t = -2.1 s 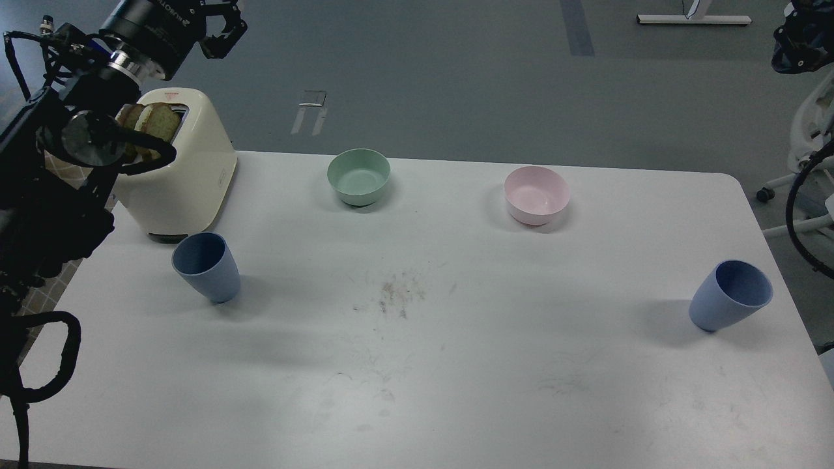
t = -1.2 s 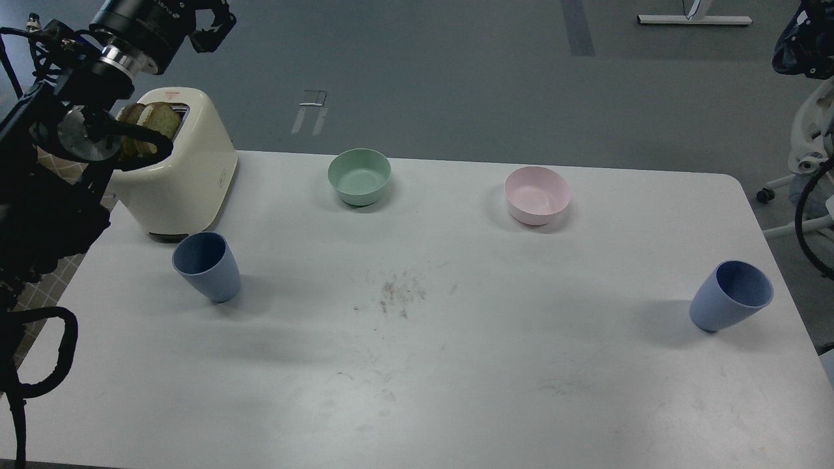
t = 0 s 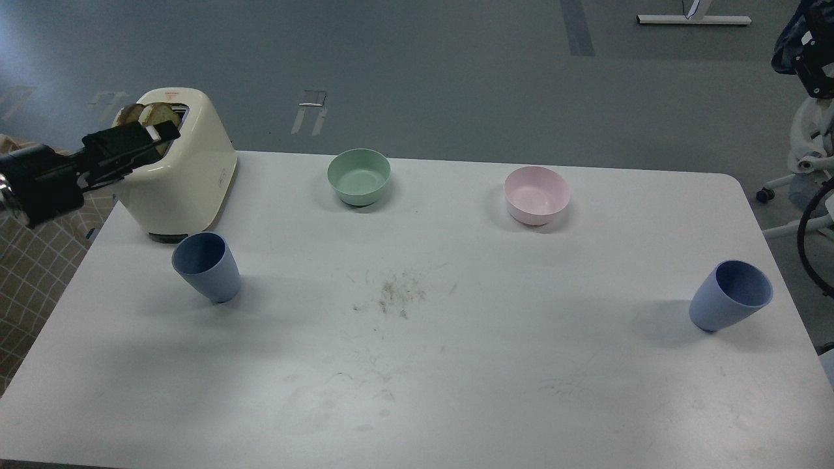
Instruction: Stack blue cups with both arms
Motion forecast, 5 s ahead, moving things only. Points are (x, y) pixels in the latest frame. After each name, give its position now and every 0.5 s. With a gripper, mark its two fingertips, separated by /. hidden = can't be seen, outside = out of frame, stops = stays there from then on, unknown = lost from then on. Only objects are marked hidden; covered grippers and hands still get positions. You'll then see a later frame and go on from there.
blue cup: (207, 267) (207, 267) (208, 267) (212, 259) (219, 233) (364, 205) (432, 267) (428, 273) (423, 268) stops
robot's left gripper: (174, 130)/(158, 152) (181, 225)/(146, 214) (193, 243)/(164, 236) (187, 244)/(181, 243) (189, 217)/(189, 217) (342, 172)/(342, 172) (425, 239)/(425, 239) (425, 242)/(424, 242) (424, 243)/(420, 238) (425, 224)/(392, 192) outside/(322, 33)
robot's right gripper: outside/(813, 7) outside/(822, 6) outside/(826, 5) outside/(829, 6) outside outside outside outside outside outside outside

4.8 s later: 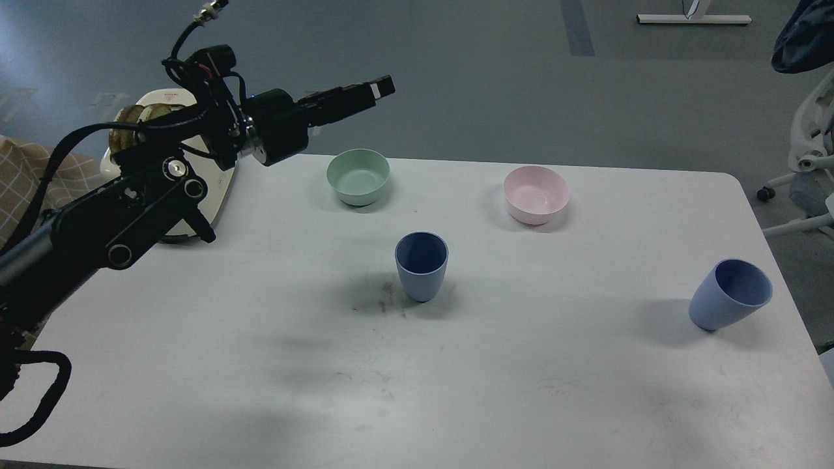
blue cup: (728, 296) (728, 296) (728, 296) (728, 296) (728, 296) (724, 295) (714, 199) (546, 128) (430, 183) (416, 220) (424, 226)
robot's left gripper: (389, 82)/(358, 92) outside outside outside outside outside outside outside outside stops
robot's right gripper: outside outside (757, 250)/(811, 257) (740, 283)/(774, 288) (748, 284)/(760, 285) (757, 285)/(757, 285) (761, 200)/(761, 200) (556, 74)/(556, 74) (417, 180)/(417, 180) (427, 198)/(427, 198) (437, 201)/(437, 201)

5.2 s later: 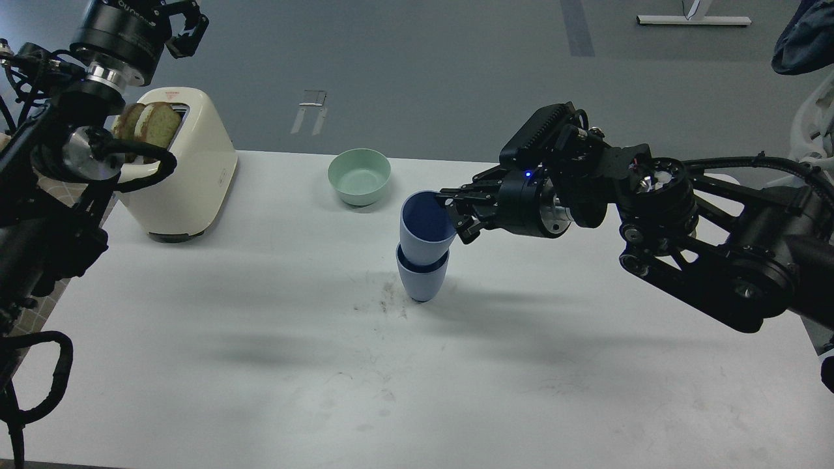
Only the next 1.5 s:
robot's right gripper: (440, 200)/(440, 200) (440, 213)/(454, 199) (435, 226)/(473, 191) outside

